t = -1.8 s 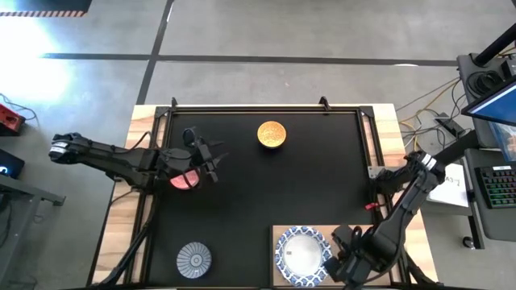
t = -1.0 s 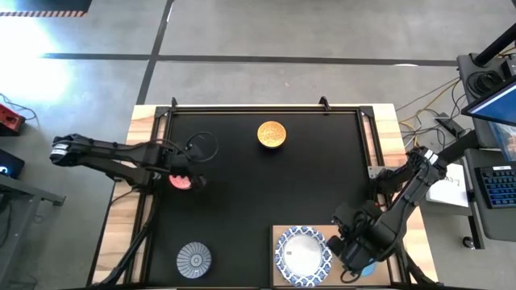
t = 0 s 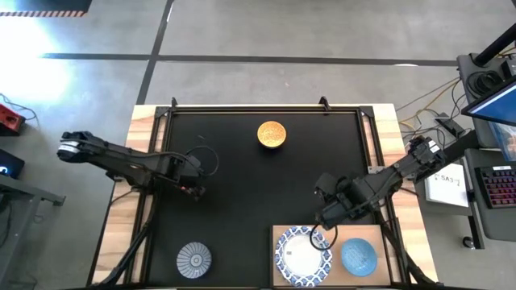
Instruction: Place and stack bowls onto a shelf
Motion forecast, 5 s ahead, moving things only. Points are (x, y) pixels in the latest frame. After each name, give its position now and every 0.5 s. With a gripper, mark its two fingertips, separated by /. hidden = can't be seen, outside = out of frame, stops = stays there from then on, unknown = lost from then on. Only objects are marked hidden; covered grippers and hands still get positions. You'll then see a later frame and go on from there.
red patterned bowl: (185, 175) (187, 172) (190, 170) (224, 176) (244, 184) (248, 192) (253, 194) (256, 195) (259, 196) (262, 197) (269, 191)
left gripper: (197, 169)/(185, 177) (197, 170)/(189, 175) (197, 170)/(193, 172) (220, 172)/(218, 175) (235, 178)/(232, 181) (236, 185)/(234, 188) (240, 187)/(238, 190) (244, 188)/(241, 190) (249, 185)/(243, 192) (255, 181)/(244, 195) (261, 173)/(248, 189)
right gripper: (316, 193)/(326, 209) (316, 193)/(326, 209) (317, 193)/(326, 209) (304, 186)/(310, 203) (291, 179)/(296, 196) (278, 173)/(284, 190) (268, 176)/(277, 192) (264, 184)/(275, 198) (267, 190)/(275, 199) (272, 195)/(276, 198) (278, 189)/(282, 192)

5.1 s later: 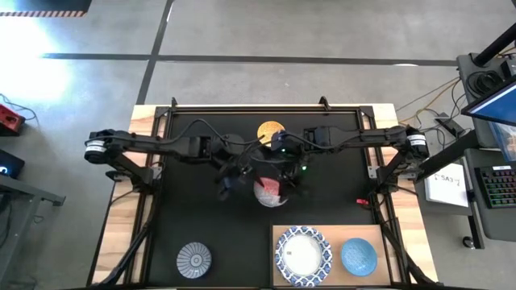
red patterned bowl: (271, 190) (276, 185) (296, 183) (318, 187) (341, 211) (353, 232) (362, 251) hidden hidden (360, 254) (360, 254)
left gripper: (263, 172)/(248, 188) (263, 164)/(248, 179) (261, 160)/(246, 173) (258, 154)/(243, 167) (253, 147)/(240, 156) (254, 146)/(242, 156) (256, 146)/(243, 155) (256, 146)/(243, 155) (256, 146)/(243, 155) (256, 146)/(244, 155) (264, 140)/(252, 148)
right gripper: (280, 188)/(283, 191) (284, 182)/(287, 185) (300, 178)/(304, 180) (317, 179)/(321, 180) (335, 202)/(338, 204) (343, 224)/(346, 227) (349, 244)/(352, 247) (346, 247)/(349, 251) (343, 246)/(355, 255) (340, 223)/(353, 233) (333, 192)/(343, 206)

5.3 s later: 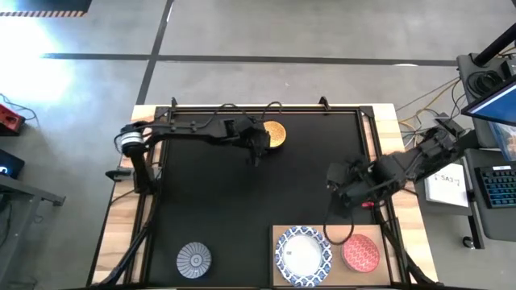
yellow and blue bowl: (272, 135) (272, 135) (272, 135) (272, 135) (270, 135) (268, 135) (276, 154) (283, 172) (290, 191) (290, 195) (290, 199)
left gripper: (269, 136)/(256, 143) (268, 133)/(255, 140) (268, 134)/(256, 141) (266, 135)/(257, 142) (263, 138)/(260, 141) (263, 139)/(260, 142) (269, 155)/(266, 158) (275, 172)/(272, 174) (281, 188)/(278, 190) (280, 191)/(278, 193) (280, 194)/(278, 196)
right gripper: (329, 174)/(337, 189) (332, 160)/(340, 176) (331, 159)/(339, 175) (331, 160)/(339, 176) (331, 160)/(339, 176) (331, 160)/(339, 176) (327, 162)/(335, 178) (324, 164)/(331, 181) (321, 167)/(327, 184) (313, 175)/(319, 192) (304, 184)/(311, 200)

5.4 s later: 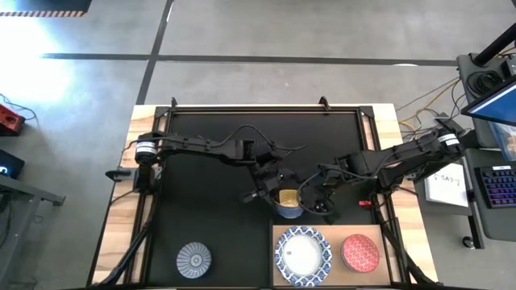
yellow and blue bowl: (289, 202) (293, 201) (298, 198) (313, 199) (336, 211) (355, 229) (369, 245) (360, 247) (360, 248) (361, 250) hidden
left gripper: (280, 197)/(277, 199) (286, 192)/(280, 201) (293, 187)/(278, 198) (295, 180)/(275, 183) (296, 170)/(281, 177) (296, 164)/(284, 173) (297, 159)/(287, 170) (296, 159)/(287, 170) (296, 159)/(287, 170) (294, 160)/(284, 171) (280, 162)/(269, 171)
right gripper: (298, 191)/(305, 207) (301, 197)/(305, 203) (306, 197)/(309, 201) (319, 195)/(321, 199) (336, 204)/(339, 207) (349, 221)/(352, 225) (358, 237)/(361, 240) (349, 240)/(352, 243) (347, 241)/(351, 245) (344, 241)/(353, 248) (341, 233)/(353, 242)

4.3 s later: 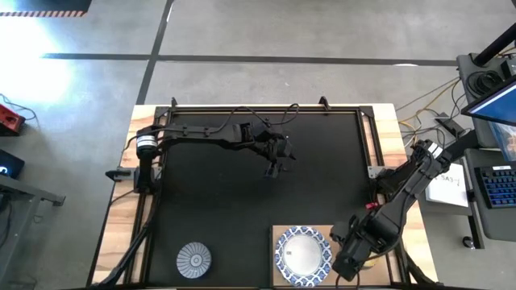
gray striped bowl: (194, 260) (194, 260) (194, 260) (194, 260) (194, 260) (194, 260) (194, 260) (195, 260) (209, 241) (229, 201) (246, 183)
left gripper: (296, 160)/(287, 171) (290, 162)/(280, 171) (265, 163)/(252, 171) (228, 190)/(214, 198) (209, 222)/(194, 230) (198, 246)/(184, 254) (199, 252)/(186, 259) (198, 255)/(188, 261) (213, 235)/(204, 240) (233, 195)/(223, 198) (251, 176)/(241, 180)
right gripper: (346, 242)/(352, 247) (342, 239)/(355, 248) (339, 223)/(350, 234) (335, 216)/(346, 229) (331, 212)/(341, 226) (328, 209)/(338, 224) (327, 210)/(337, 224) (327, 210)/(336, 225) (327, 210)/(336, 225) (323, 204)/(332, 220) (313, 196)/(322, 212)

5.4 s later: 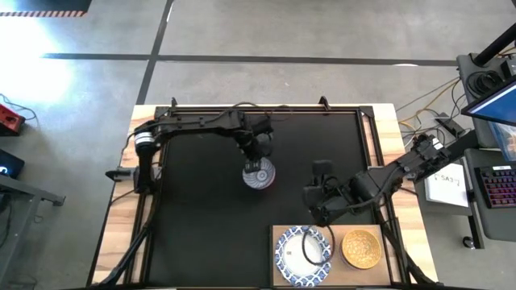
gray striped bowl: (259, 174) (263, 173) (263, 177) (261, 182) (259, 184) (259, 185) (260, 185) (262, 185) (264, 188) stops
left gripper: (264, 167)/(255, 170) (268, 167)/(258, 170) (268, 171)/(258, 174) (266, 175)/(257, 178) (265, 177)/(255, 179) (265, 178)/(255, 180) (265, 178)/(256, 180) (267, 178)/(257, 180) (269, 179)/(259, 182) stops
right gripper: (305, 188)/(312, 205) (285, 171)/(290, 189) (272, 169)/(278, 186) (267, 172)/(274, 189) (268, 173)/(274, 190) (271, 172)/(277, 190) (274, 171)/(280, 189) (276, 172)/(282, 189) (273, 176)/(280, 193) (269, 180)/(277, 197) (268, 185)/(276, 198)

